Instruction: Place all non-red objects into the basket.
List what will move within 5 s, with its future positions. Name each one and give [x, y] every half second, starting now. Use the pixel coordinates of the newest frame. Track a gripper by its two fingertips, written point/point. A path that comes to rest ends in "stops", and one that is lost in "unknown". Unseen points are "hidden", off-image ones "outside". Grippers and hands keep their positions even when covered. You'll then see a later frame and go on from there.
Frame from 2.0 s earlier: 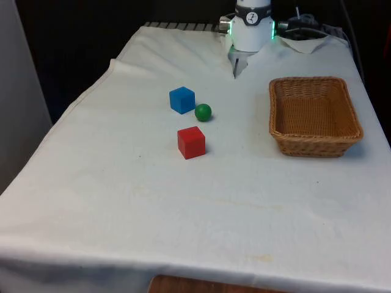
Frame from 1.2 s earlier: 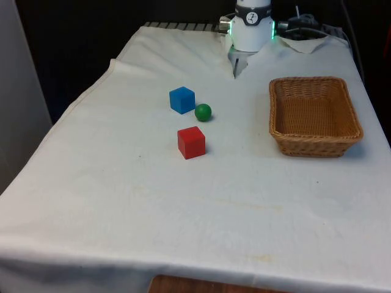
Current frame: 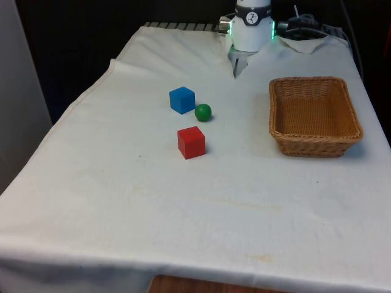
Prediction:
black two-finger gripper: outside outside outside outside [195, 26]/[232, 33] [190, 36]/[225, 43] [185, 46]/[217, 54] [180, 56]/[210, 65] [176, 67]/[203, 77] [174, 73]/[200, 84] [170, 79]/[194, 90]

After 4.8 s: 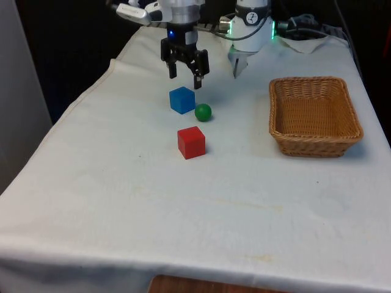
blue cube: [182, 100] [182, 100] [182, 100] [182, 100] [182, 100] [182, 100] [182, 100] [181, 99] [176, 88] [175, 74] [174, 60]
black two-finger gripper: [173, 78]/[197, 88] [167, 82]/[190, 93] [167, 83]/[190, 95] [170, 86]/[191, 97] [172, 89]/[192, 100] [171, 92]/[192, 103] [173, 95]/[189, 105] [174, 96]/[188, 105] [169, 85]/[183, 93] [167, 71]/[183, 79] [165, 57]/[183, 65]

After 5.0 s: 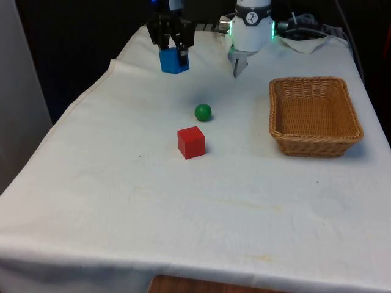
blue cube: [174, 60] [183, 57] [192, 53] [205, 50] [226, 49] [251, 49] [270, 59] [286, 74] [300, 88] [311, 104] [319, 117]
black two-finger gripper: [165, 57]/[183, 65] [174, 54]/[193, 61] [183, 50]/[203, 58] [196, 47]/[216, 56] [217, 44]/[237, 54] [241, 45]/[263, 54] [259, 55]/[282, 64] [274, 71]/[299, 79] [288, 87]/[313, 93] [298, 105]/[324, 109] [300, 113]/[336, 117]

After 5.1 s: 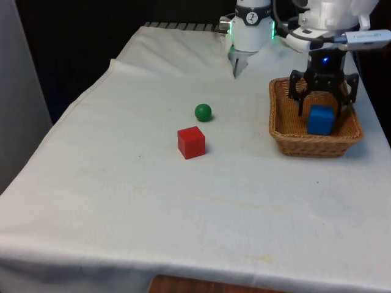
black two-finger gripper: [300, 115]/[338, 118] [293, 104]/[335, 108] [283, 92]/[326, 97] [268, 81]/[310, 86] [249, 82]/[289, 88] [233, 84]/[271, 90] [220, 86]/[256, 91] [206, 89]/[241, 93] [197, 96]/[231, 103] [186, 96]/[218, 104] [187, 101]/[218, 109]

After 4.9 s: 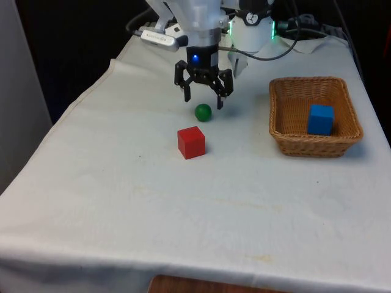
green ball: [203, 112] [201, 112] [198, 111] [196, 103] [196, 88] [209, 77] [228, 69] [251, 61] [276, 55] [295, 60] [311, 74]
black two-finger gripper: [187, 101]/[219, 109] [186, 106]/[213, 113] [187, 111]/[207, 116] [187, 105]/[204, 109] [186, 91]/[205, 94] [199, 81]/[219, 82] [218, 73]/[239, 74] [240, 67]/[262, 66] [264, 61]/[288, 60] [284, 65]/[308, 64] [299, 79]/[322, 78]

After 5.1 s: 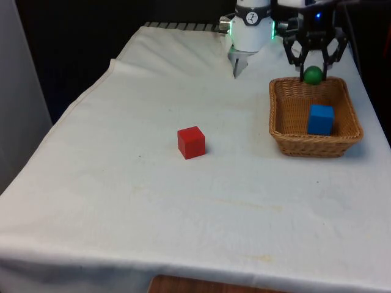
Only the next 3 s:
green ball: [313, 76] [313, 95] [317, 103] [323, 104] [328, 105] stops
black two-finger gripper: [301, 81]/[324, 79] [301, 100]/[323, 99] [298, 104]/[329, 103] [294, 95]/[330, 94] [290, 87]/[332, 85] [275, 79]/[318, 77] [256, 72]/[299, 69]

